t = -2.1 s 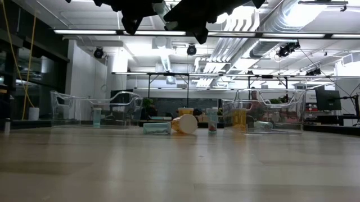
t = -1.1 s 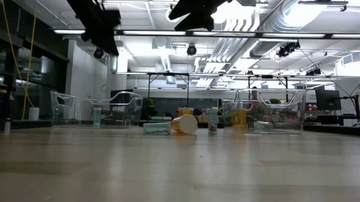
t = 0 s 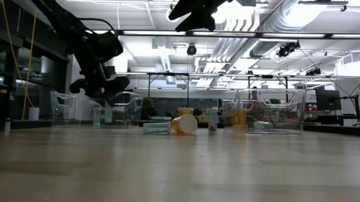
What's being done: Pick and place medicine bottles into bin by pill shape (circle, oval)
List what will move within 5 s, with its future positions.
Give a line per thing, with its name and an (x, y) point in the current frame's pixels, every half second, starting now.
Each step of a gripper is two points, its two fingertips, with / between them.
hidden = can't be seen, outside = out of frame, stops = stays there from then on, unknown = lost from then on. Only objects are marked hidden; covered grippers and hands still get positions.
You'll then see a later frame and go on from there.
robot's left gripper: (107, 106)/(112, 106) (107, 106)/(112, 106) (106, 105)/(114, 106) (121, 49)/(128, 45) outside outside outside stops
robot's right gripper: (170, 20)/(176, 31) (169, 19)/(175, 30) (169, 19)/(175, 29) (186, 6)/(191, 16) outside/(212, 13) (210, 3)/(213, 19) (207, 63)/(206, 66) (212, 102)/(209, 102) (213, 110)/(212, 110) (213, 115)/(212, 115) (211, 114)/(211, 114)

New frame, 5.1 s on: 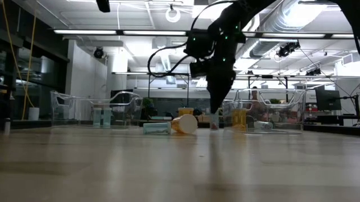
light blue bottle with red pills: (214, 118) (213, 49) hidden hidden (246, 62) (260, 106) (261, 113) (261, 119) stops
robot's right gripper: (213, 113)/(212, 113) (214, 44)/(214, 48) outside outside (251, 61)/(252, 62) (260, 105)/(263, 105) (259, 116)/(263, 115) (257, 116)/(264, 114) (233, 73)/(241, 77) outside/(217, 13) outside/(217, 13)

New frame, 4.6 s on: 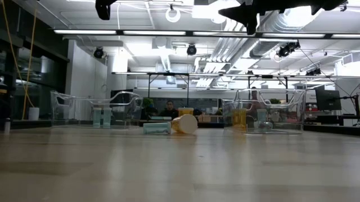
light blue pill bottle: (157, 128) (157, 128) (157, 128) (157, 128) (157, 128) (157, 128) (157, 128) (158, 124) (159, 100) (160, 66) (160, 15)
robot's left gripper: outside (144, 3)/outside (165, 83)/(169, 77) (174, 114)/(177, 114) (171, 119)/(172, 120) (151, 127)/(148, 129) (150, 132)/(148, 134) (148, 133)/(147, 134) (146, 129)/(145, 130) (162, 61)/(163, 58) (164, 15)/(166, 7)
robot's right gripper: outside/(217, 13) outside/(217, 13) outside/(217, 14) (217, 3)/(217, 18) (217, 5)/(218, 20) (217, 10)/(218, 24) (217, 10)/(218, 24) (217, 10)/(218, 25) (217, 10)/(219, 25) (211, 18)/(213, 34) outside/(187, 16)

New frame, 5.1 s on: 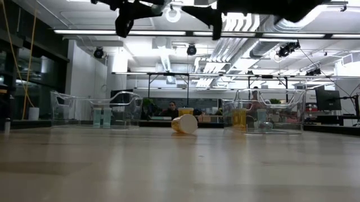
robot's left gripper: (162, 12)/(163, 4) outside outside outside outside outside outside stops
robot's right gripper: outside/(182, 9) outside outside outside outside outside outside outside outside outside outside

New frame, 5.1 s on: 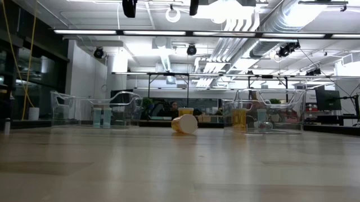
light blue pill bottle: hidden hidden (167, 17) (168, 20) (170, 22) (170, 23) (170, 22) (169, 22) (124, 37) (106, 76) (98, 106)
robot's left gripper: outside outside (154, 10)/outside (166, 19)/(165, 5) (166, 18)/(166, 7) (166, 18)/(165, 6) (166, 16)/(166, 9) (164, 19)/(164, 14) (122, 30)/(123, 27) (105, 71)/(108, 71) (93, 102)/(97, 102)
robot's right gripper: outside outside (161, 16)/(162, 22) (163, 25)/(164, 30) (164, 24)/(164, 29) (161, 18)/(162, 23) (162, 19)/(162, 24) (163, 17)/(164, 27) (177, 20)/(181, 32) (179, 25)/(184, 36) (179, 27)/(185, 37)

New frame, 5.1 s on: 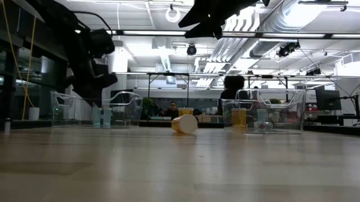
robot's left gripper: (95, 105)/(99, 106) (96, 111)/(101, 112) (96, 105)/(106, 104) (134, 36)/(138, 24) outside stops
robot's right gripper: (179, 27)/(185, 37) (179, 28)/(185, 37) (179, 27)/(185, 37) (182, 18)/(187, 29) (184, 11)/(189, 25) (180, 25)/(188, 39) (177, 81)/(190, 85) (182, 102)/(195, 103) (178, 107)/(192, 109) (177, 110)/(191, 111) (180, 111)/(190, 111)

